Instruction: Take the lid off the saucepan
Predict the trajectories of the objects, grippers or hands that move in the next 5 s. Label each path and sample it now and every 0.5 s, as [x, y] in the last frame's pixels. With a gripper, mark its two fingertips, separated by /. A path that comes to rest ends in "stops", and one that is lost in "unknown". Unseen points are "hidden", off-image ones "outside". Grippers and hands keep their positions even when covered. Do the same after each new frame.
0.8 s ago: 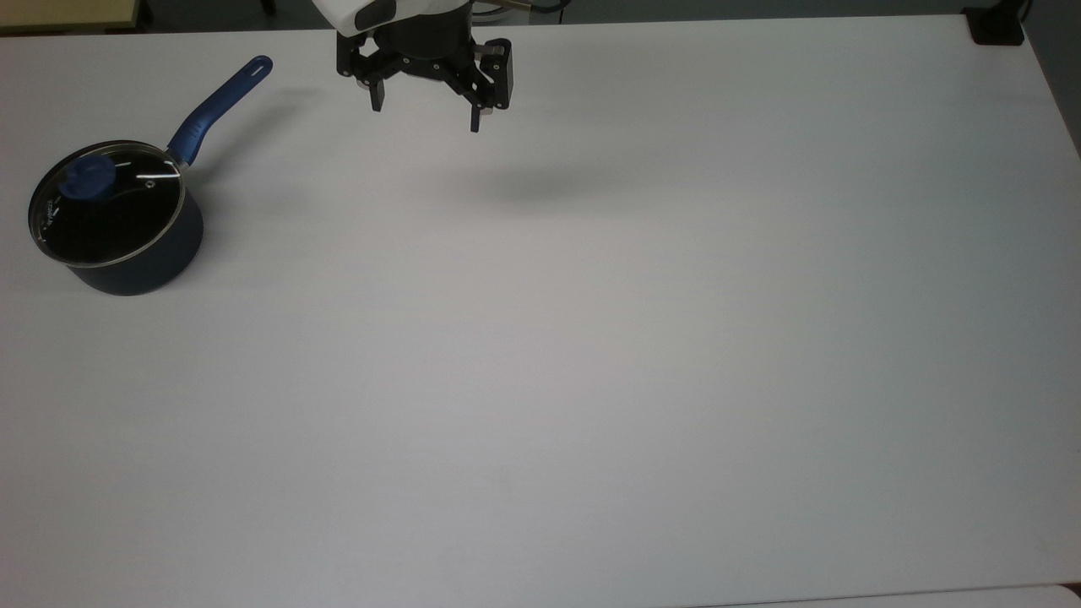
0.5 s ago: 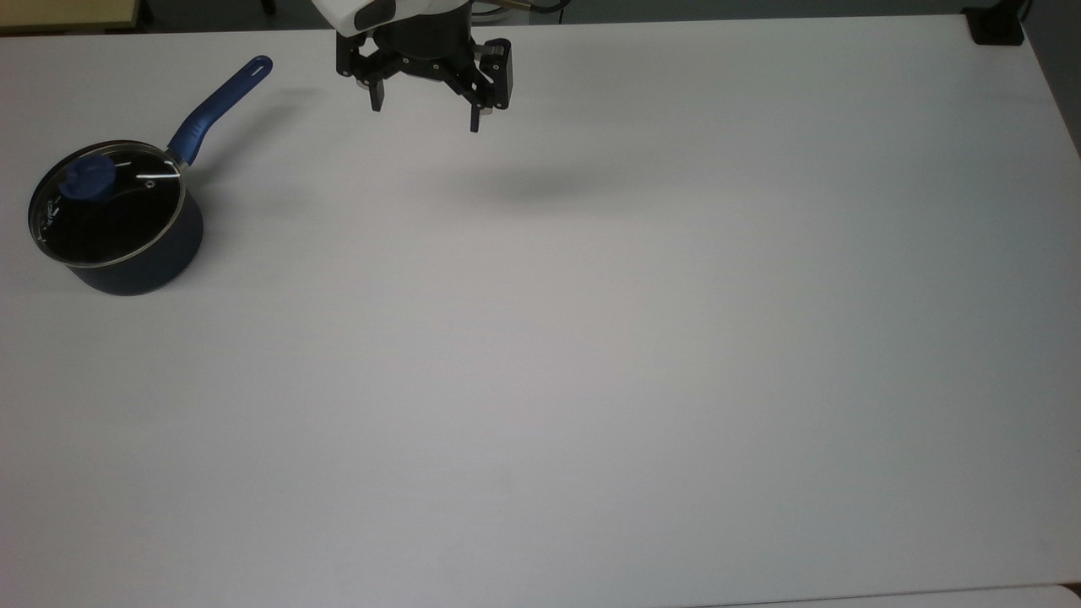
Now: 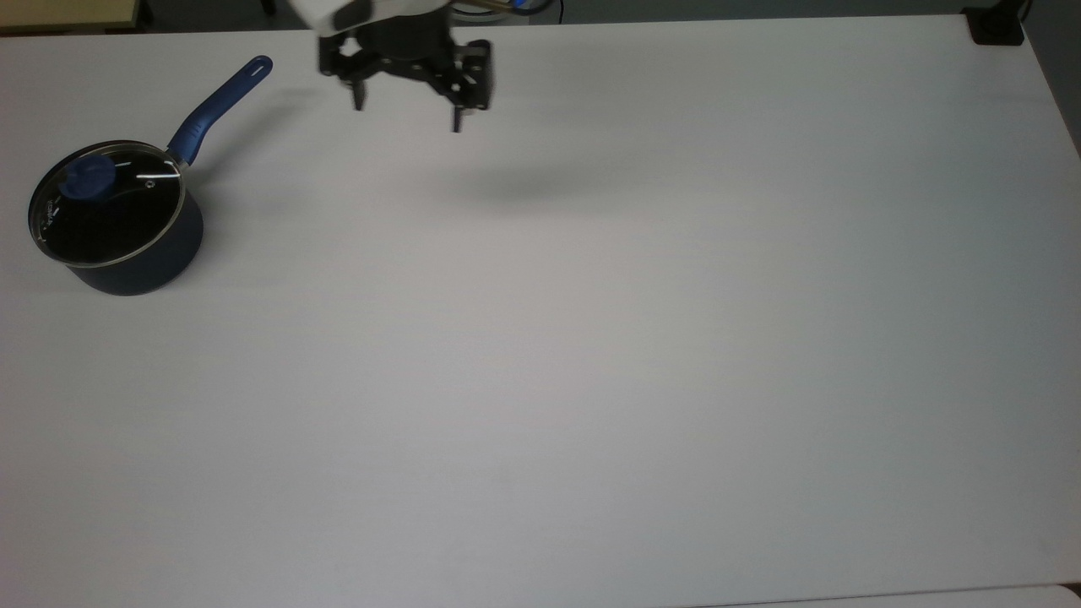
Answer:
glass lid with blue knob: [105, 201] [105, 201] [105, 201] [105, 201] [105, 201] [105, 201] [103, 201] [98, 198] [271, 227] [413, 238] [466, 258]
gripper: [363, 104]/[451, 122] [159, 96]/[250, 109] [63, 142]/[145, 146] [67, 163]/[146, 165] [50, 158]/[128, 159] [55, 171]/[130, 172] [73, 177]/[124, 178] [70, 175]/[122, 175] [247, 209]/[301, 207] [388, 213]/[435, 208] [444, 227]/[489, 223]

